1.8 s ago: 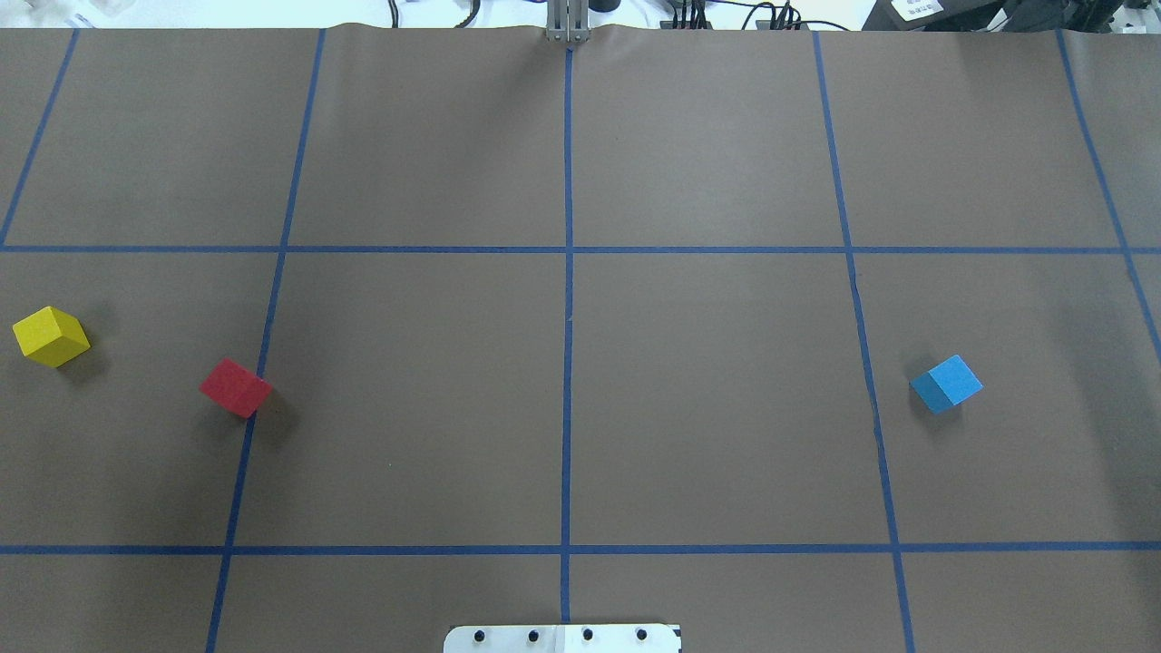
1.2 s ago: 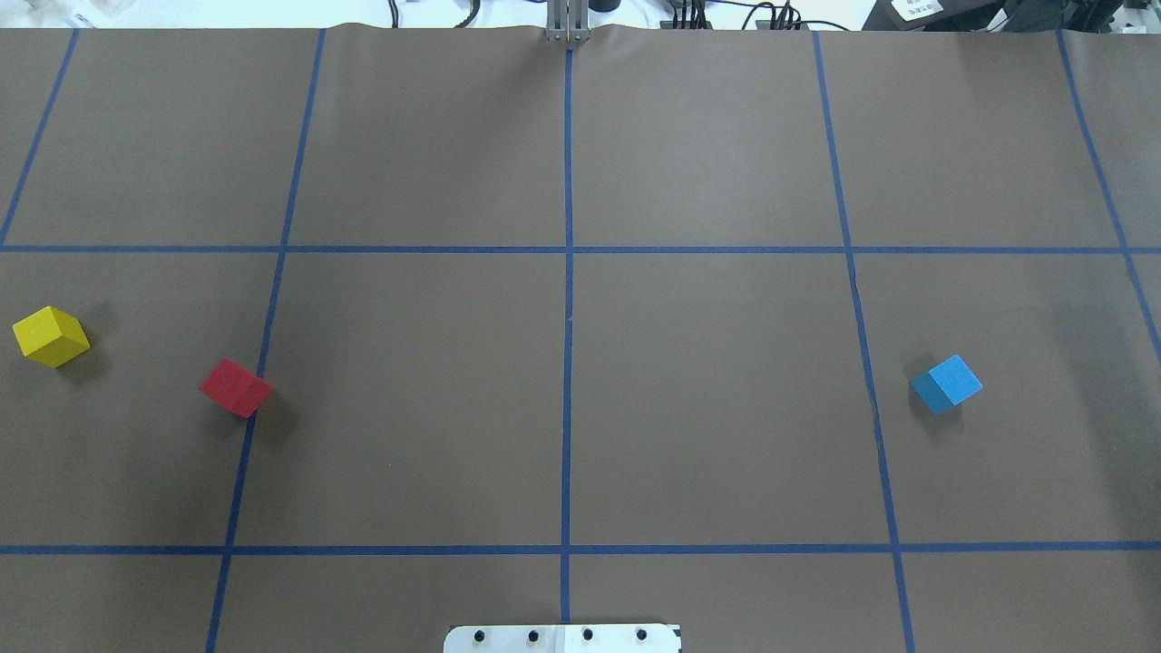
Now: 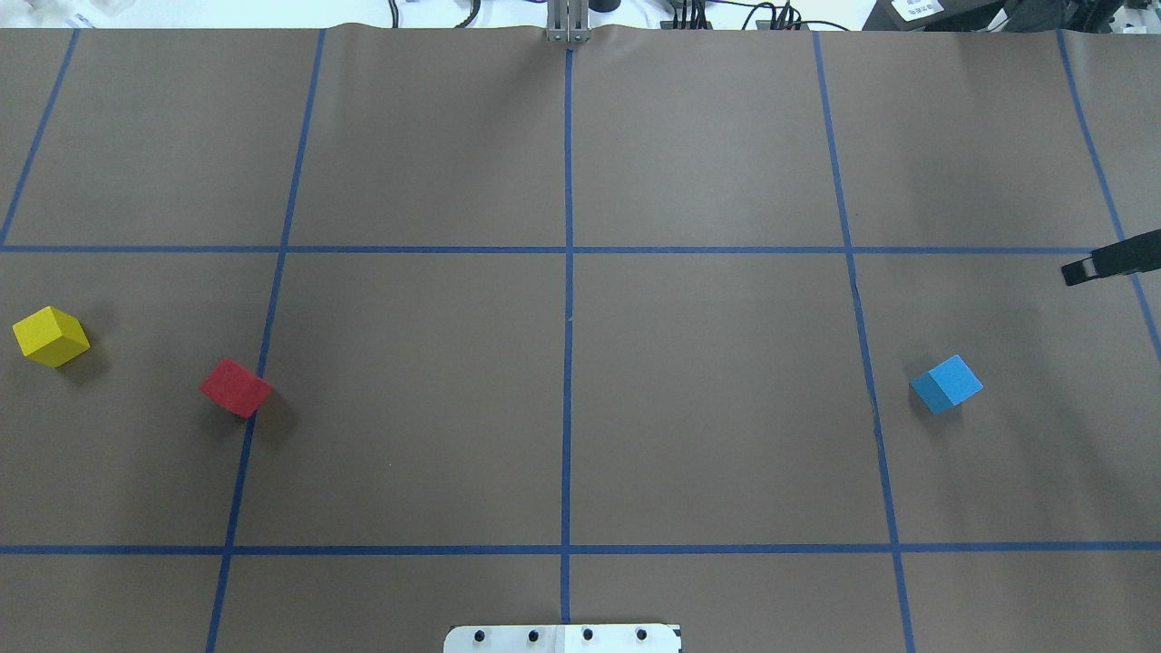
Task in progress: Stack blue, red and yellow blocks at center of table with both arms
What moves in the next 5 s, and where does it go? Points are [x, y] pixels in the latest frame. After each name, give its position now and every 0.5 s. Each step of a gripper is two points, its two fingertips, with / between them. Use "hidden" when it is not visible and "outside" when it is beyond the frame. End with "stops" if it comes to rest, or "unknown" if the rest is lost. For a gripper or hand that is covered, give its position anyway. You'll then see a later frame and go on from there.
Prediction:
blue block: [947, 383] [947, 383] [945, 383] [941, 382] [918, 368] [829, 329] [704, 301] [618, 296] [597, 301] [575, 307] [568, 308]
robot's right gripper: [1071, 277]/[1122, 266] [949, 353]/[1006, 329] [922, 403]/[974, 374] [919, 412]/[965, 386] [907, 399]/[936, 382] [817, 351]/[851, 339] [674, 319]/[713, 316] [576, 312]/[614, 312] [553, 326]/[589, 326] [529, 323]/[593, 321] [557, 249]/[626, 252]

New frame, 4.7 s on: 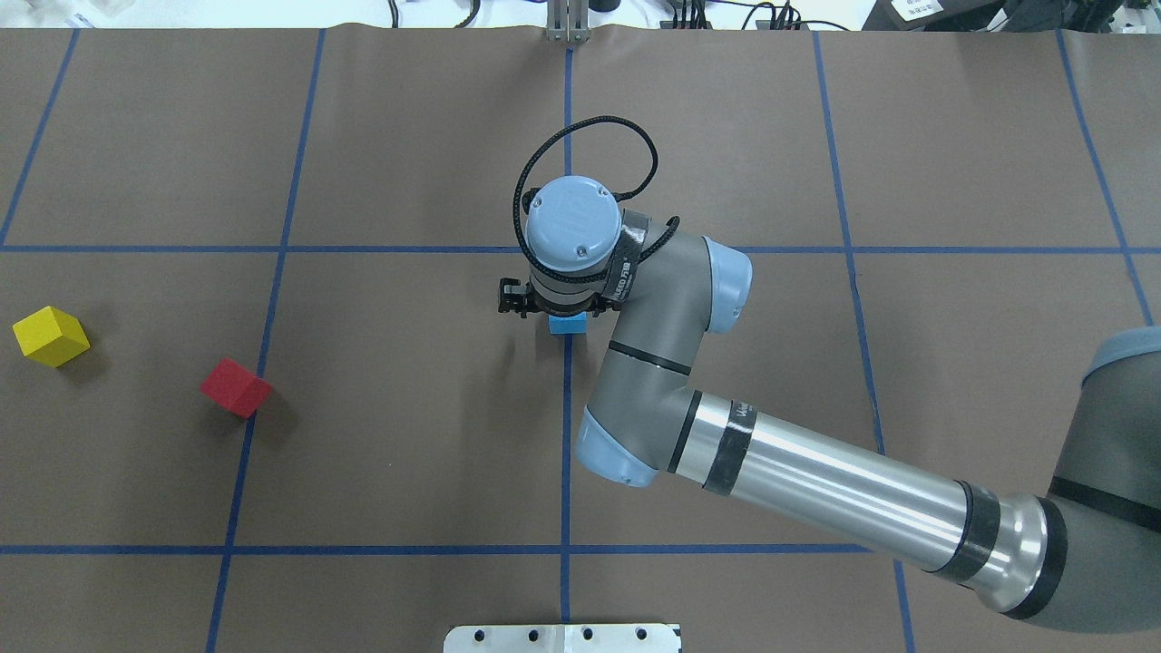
red block: [236, 388] [236, 388] [236, 388] [236, 388] [236, 388] [236, 388] [236, 388] [245, 382] [300, 332] [400, 306] [511, 290]
robot's left gripper: outside outside [12, 180]/[66, 215] [116, 251]/[167, 286] [175, 318]/[225, 357] [193, 349]/[242, 387] [214, 378]/[264, 414] [233, 381]/[263, 402] [269, 339]/[303, 360] [387, 292]/[428, 306] [513, 284]/[555, 291]
robot's right gripper: [527, 312]/[592, 311] [600, 210]/[669, 214] [813, 137]/[882, 129] [1040, 143]/[1103, 120] outside outside outside outside outside outside outside

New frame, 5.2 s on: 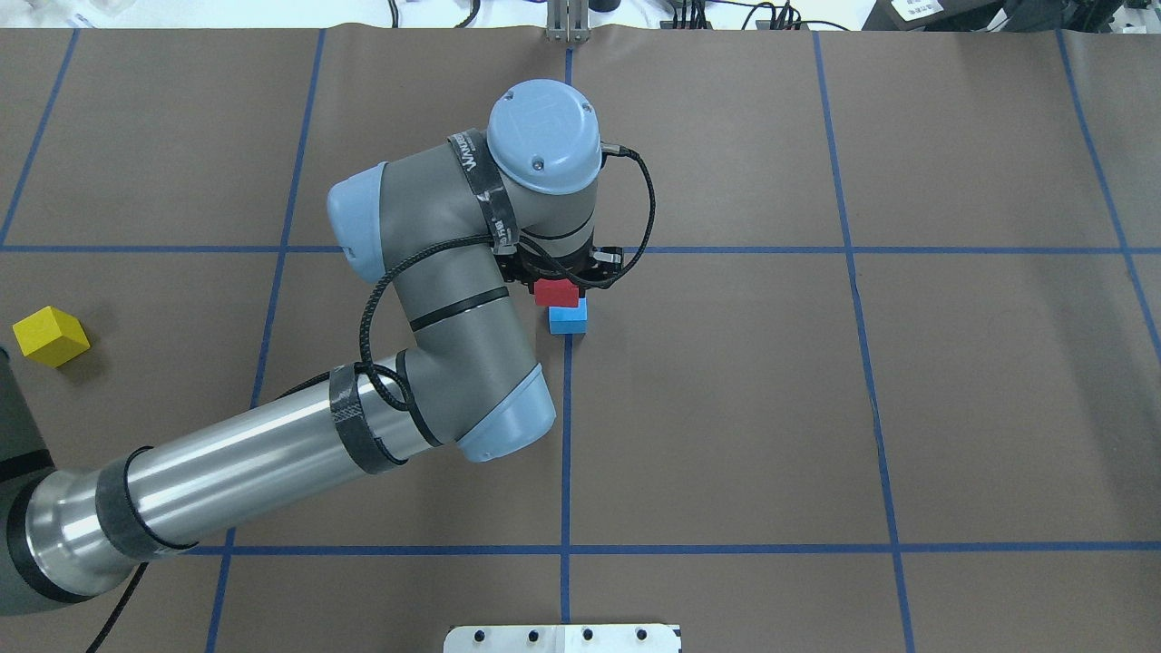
robot's left gripper: [537, 287]/[579, 290] [549, 288]/[589, 290] [548, 296]/[588, 298] [549, 301]/[589, 303] [548, 299]/[588, 301] [546, 296]/[585, 299] [536, 293]/[582, 296] [532, 287]/[600, 292] [485, 271]/[557, 285] [261, 226]/[326, 262] [50, 253]/[101, 297]

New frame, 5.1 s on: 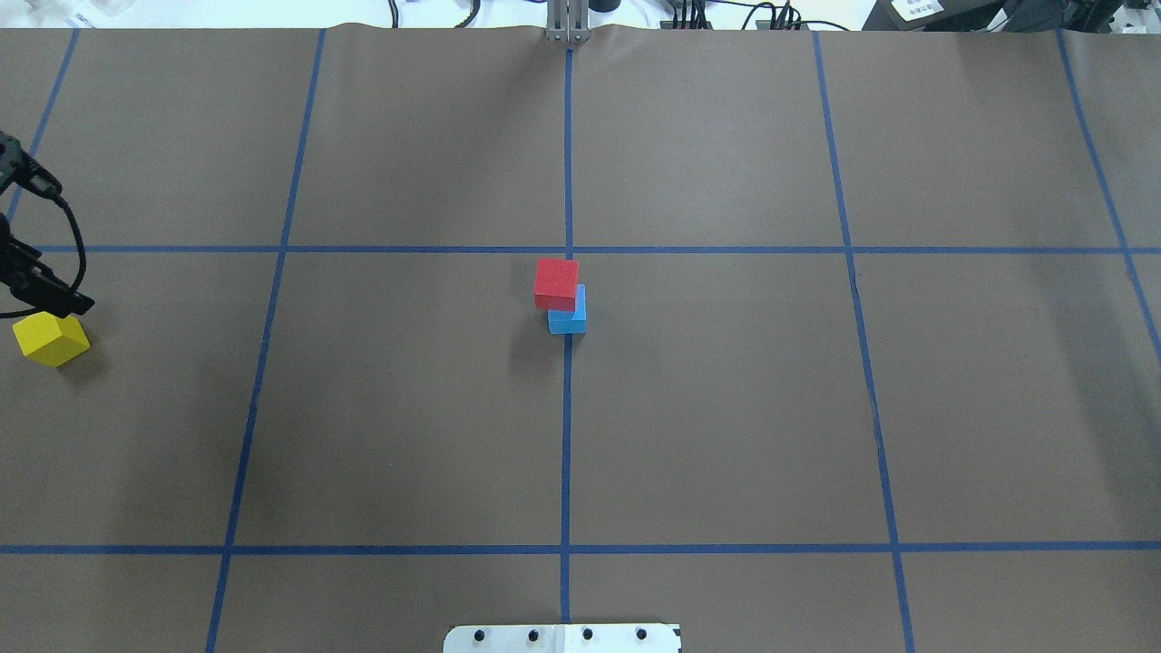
yellow block: [51, 336] [51, 336] [51, 336] [51, 336] [51, 336] [72, 331] [121, 305] [258, 250] [414, 247] [518, 258] [551, 259]
robot's left gripper: [37, 262]/[86, 308] [8, 299]/[48, 345] [9, 303]/[48, 348] [9, 309]/[48, 353] [21, 315]/[58, 359] [47, 329]/[72, 362] [105, 303]/[131, 326] [232, 224]/[268, 237] [399, 258]/[443, 262] [515, 260]/[560, 261] [532, 262]/[575, 263]

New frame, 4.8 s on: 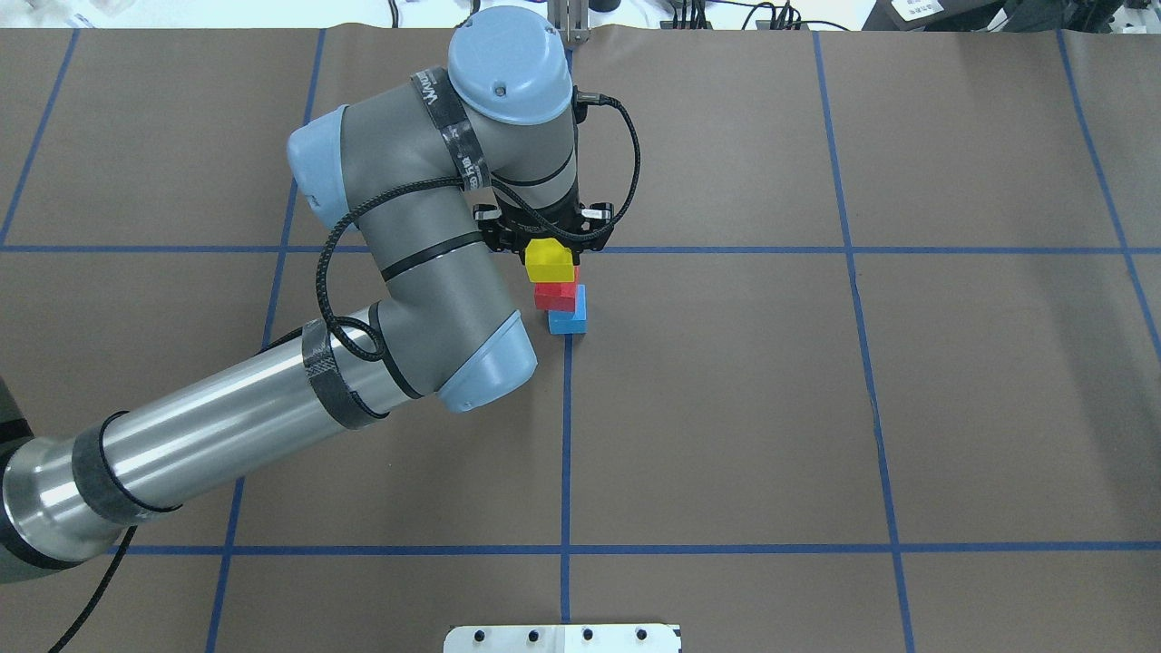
robot's left gripper: [529, 259]/[573, 259] [531, 268]/[581, 270] [525, 269]/[594, 273] [514, 256]/[590, 264] [342, 227]/[419, 252] [47, 182]/[119, 220] outside outside outside outside outside

